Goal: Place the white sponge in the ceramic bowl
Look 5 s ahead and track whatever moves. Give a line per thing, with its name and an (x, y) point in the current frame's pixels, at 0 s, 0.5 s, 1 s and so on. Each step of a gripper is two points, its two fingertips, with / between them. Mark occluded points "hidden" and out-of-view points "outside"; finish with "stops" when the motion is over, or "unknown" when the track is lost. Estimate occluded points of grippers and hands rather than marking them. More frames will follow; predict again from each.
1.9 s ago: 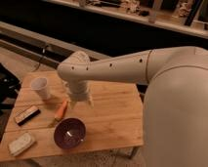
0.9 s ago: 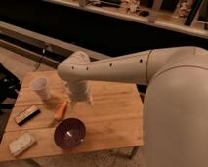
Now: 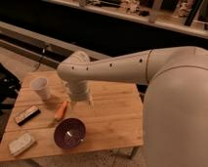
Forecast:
robot's right gripper: (73, 110)/(93, 108) (73, 110)/(93, 108) (73, 110)/(93, 108) (73, 110)/(93, 108) (73, 110)/(93, 108) (73, 110)/(93, 108) (54, 115)/(74, 107) (34, 120)/(54, 107) (27, 131)/(42, 111) (25, 136)/(33, 116) (27, 136)/(32, 116)

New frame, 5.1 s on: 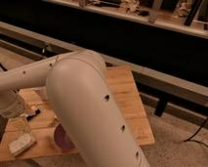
robot's right gripper: (28, 137)/(32, 117) (26, 143)/(24, 124) (21, 145)/(13, 127) (19, 150)/(7, 134) (16, 152)/(4, 137) (19, 153)/(8, 139) (21, 155)/(10, 140) (22, 156)/(11, 142) (24, 157)/(13, 143) (22, 154)/(16, 147) (15, 149)/(14, 148)

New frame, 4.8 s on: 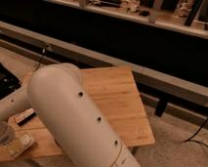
white sponge: (21, 145) (16, 141) (20, 139) (29, 138) (41, 138) (51, 137) (58, 135) (65, 134) (70, 133) (70, 136) (69, 137)
robot's right gripper: (17, 151)/(16, 149) (13, 145)/(12, 144) (15, 141)/(14, 140) (26, 142)/(26, 140) (38, 142)/(38, 140) (48, 140)/(48, 138) (53, 137)/(53, 135) (60, 144)/(60, 129) (68, 146)/(69, 125) (62, 147)/(62, 127) (59, 147)/(59, 127)

